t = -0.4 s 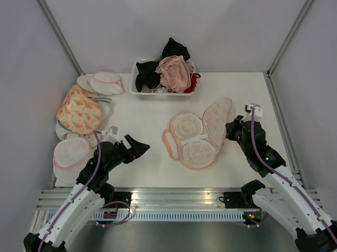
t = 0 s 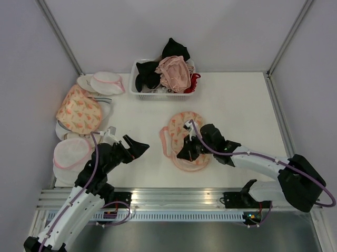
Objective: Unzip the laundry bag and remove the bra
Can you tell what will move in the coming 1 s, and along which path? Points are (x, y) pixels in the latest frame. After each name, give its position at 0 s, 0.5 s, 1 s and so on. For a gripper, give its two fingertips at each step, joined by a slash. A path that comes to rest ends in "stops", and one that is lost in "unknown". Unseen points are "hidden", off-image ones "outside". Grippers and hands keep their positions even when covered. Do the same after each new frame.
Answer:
robot's right gripper: (177, 156)/(177, 156) (174, 151)/(184, 141) (184, 140)/(198, 133)

